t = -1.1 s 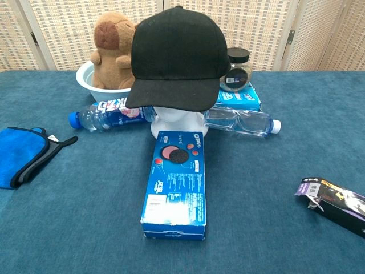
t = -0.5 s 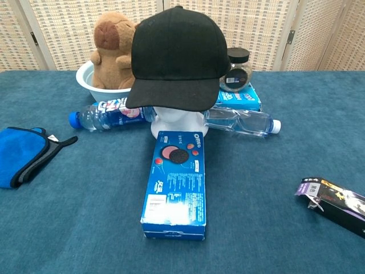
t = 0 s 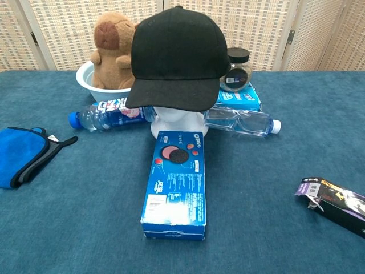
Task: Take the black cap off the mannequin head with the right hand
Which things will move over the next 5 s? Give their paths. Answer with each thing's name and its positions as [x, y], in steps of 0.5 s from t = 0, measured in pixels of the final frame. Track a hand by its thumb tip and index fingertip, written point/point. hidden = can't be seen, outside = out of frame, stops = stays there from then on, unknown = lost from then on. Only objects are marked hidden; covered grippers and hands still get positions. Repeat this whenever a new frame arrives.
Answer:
black baseball cap: [179, 60] [179, 60] [179, 60] [179, 60] [178, 59] [176, 58] [179, 54] [177, 44] [176, 35] [176, 23] [172, 7]
right robot hand: outside [290, 131]/[252, 79] [230, 128]/[194, 81] [205, 127]/[172, 84] [196, 122]/[167, 83] [185, 112]/[164, 85] [184, 95]/[173, 83] [182, 72]/[173, 64] [178, 33]/[173, 22] [182, 0]/[178, 0] outside

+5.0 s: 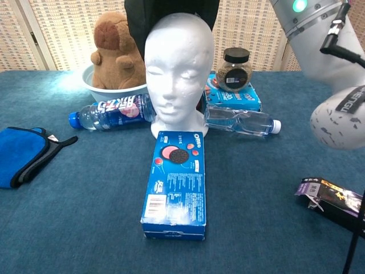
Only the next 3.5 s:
black baseball cap: [172, 7] [170, 2] [250, 4] [321, 14] [322, 53] [314, 88] [307, 108] [318, 114]
right robot hand: outside outside outside outside outside [359, 62]/[356, 48] [350, 104]/[350, 91] [351, 70]/[364, 38]

